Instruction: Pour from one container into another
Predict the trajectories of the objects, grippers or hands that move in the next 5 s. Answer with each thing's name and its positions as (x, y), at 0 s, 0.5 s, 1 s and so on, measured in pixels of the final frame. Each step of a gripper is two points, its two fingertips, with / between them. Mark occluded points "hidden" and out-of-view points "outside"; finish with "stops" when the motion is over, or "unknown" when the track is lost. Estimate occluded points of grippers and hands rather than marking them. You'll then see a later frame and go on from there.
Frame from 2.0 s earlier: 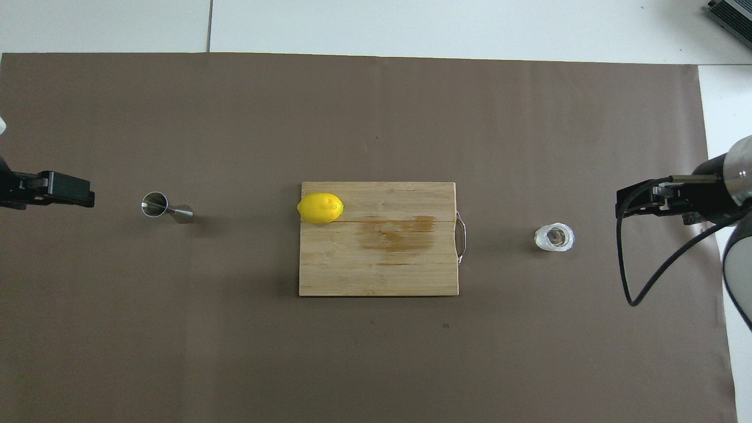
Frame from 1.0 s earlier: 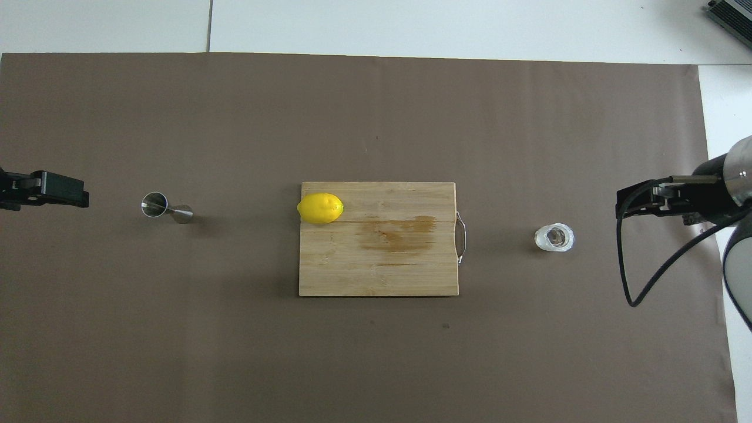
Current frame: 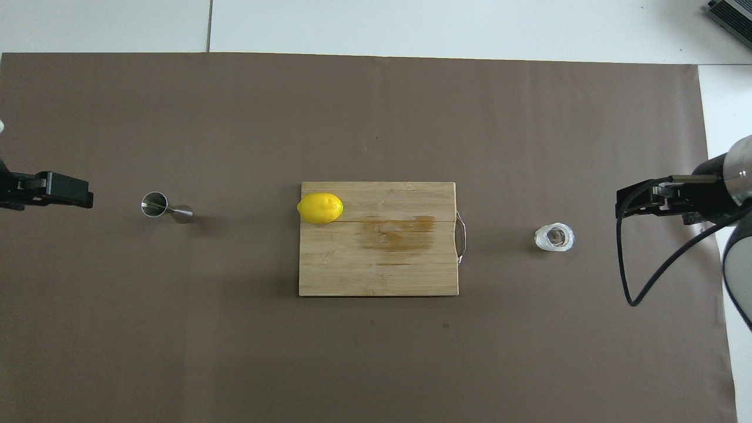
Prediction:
robot's left gripper: (89, 201)/(26, 204) (84, 213)/(24, 219) (106, 224)/(62, 241) (139, 214)/(107, 248) (141, 210)/(121, 252) (137, 197)/(126, 242) (130, 178)/(125, 225) (137, 186)/(132, 232) (144, 194)/(138, 240) (149, 192)/(145, 237) (157, 192)/(153, 236)

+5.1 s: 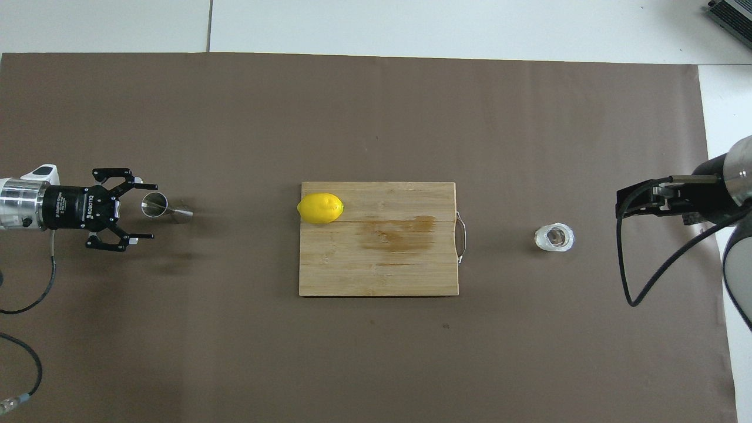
robot's left gripper: (158, 191)/(155, 236) (159, 188)/(156, 232) (162, 183)/(161, 228) (161, 183)/(160, 227) (164, 188)/(163, 229) (165, 188)/(164, 227) (167, 191)/(167, 224) (167, 190)/(167, 222) (168, 192)/(168, 219) (169, 195)/(169, 216) (179, 193)/(179, 214)

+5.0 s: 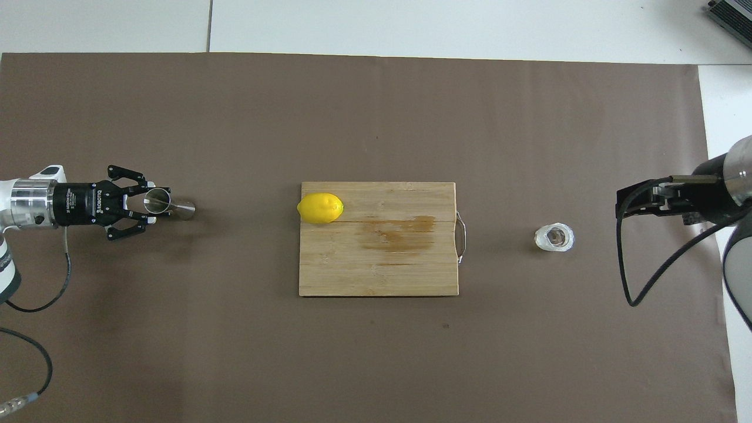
steel jigger: (168, 204) (194, 201) (238, 195) (302, 192) (362, 190) (398, 198) (403, 201) (415, 206) stops
robot's left gripper: (178, 193)/(178, 214) (199, 191)/(197, 213) (244, 184)/(241, 208) (308, 181)/(305, 205) (367, 178)/(369, 201) (402, 189)/(407, 211) (419, 199)/(424, 220) stops

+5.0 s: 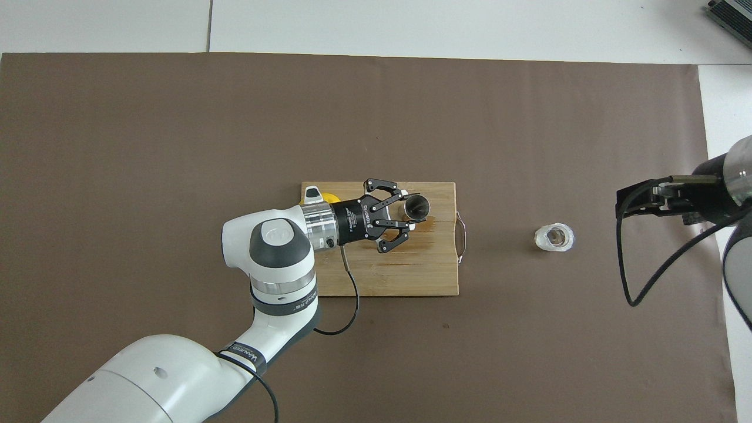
robot's left gripper: (418, 196)/(423, 217) (402, 174)/(410, 219) (381, 157)/(381, 204) (346, 151)/(335, 196) (326, 154)/(303, 191) (326, 154)/(303, 191) (323, 155)/(298, 190) (279, 145)/(248, 185) (199, 165)/(150, 178) (134, 176)/(73, 176) (89, 185)/(24, 185)
robot's right gripper: (685, 218)/(620, 212) (685, 218)/(620, 212) (685, 218)/(620, 212) (694, 217)/(629, 212) (663, 203)/(612, 226) (625, 197)/(600, 239) (596, 206)/(593, 252) (574, 212)/(579, 256) (564, 222)/(569, 264) (556, 225)/(560, 265) (552, 224)/(556, 263)

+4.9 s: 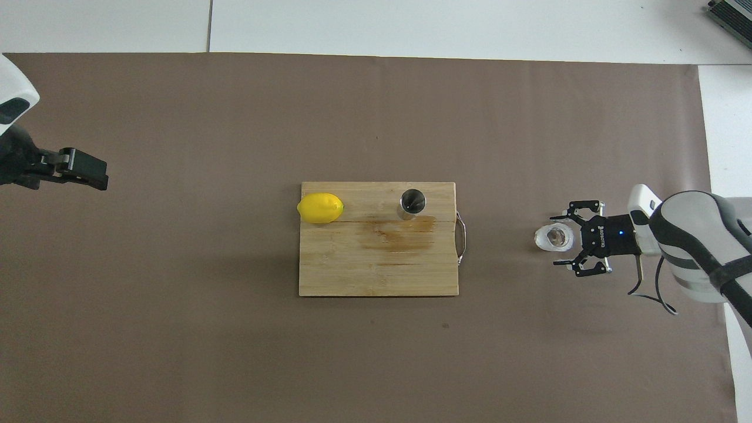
small clear glass: (555, 237) (551, 233) (546, 228) (508, 215) (476, 208) (449, 203) (436, 200) (434, 200) hidden hidden hidden
robot's left gripper: (89, 185)/(25, 185) (118, 175)/(58, 173) (112, 179)/(52, 178) (105, 191)/(43, 191) stops
robot's right gripper: (552, 224)/(556, 264) (547, 230)/(548, 251) (539, 218)/(539, 240) (507, 209)/(505, 232) (481, 204)/(474, 227) (459, 200)/(452, 224) (446, 197)/(439, 220) (451, 200)/(446, 225) (440, 199)/(438, 224) (444, 194)/(443, 219) (442, 190)/(443, 215)

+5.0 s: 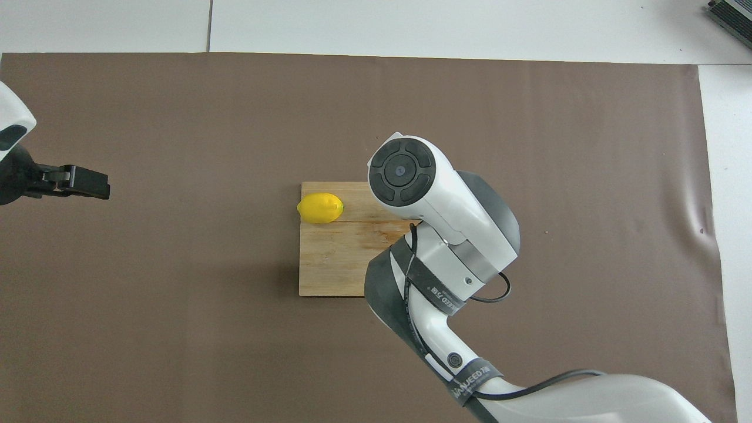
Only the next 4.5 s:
small clear glass: hidden hidden hidden hidden hidden hidden hidden hidden (435, 192) (456, 180)
robot's right gripper: (442, 190)/(443, 216) (440, 188)/(442, 214) (441, 185)/(444, 211) (439, 186)/(442, 211) (438, 189)/(440, 214) (445, 184)/(447, 210) (444, 186)/(446, 211) (445, 184)/(445, 209) (446, 183)/(447, 208) (462, 173)/(463, 198)

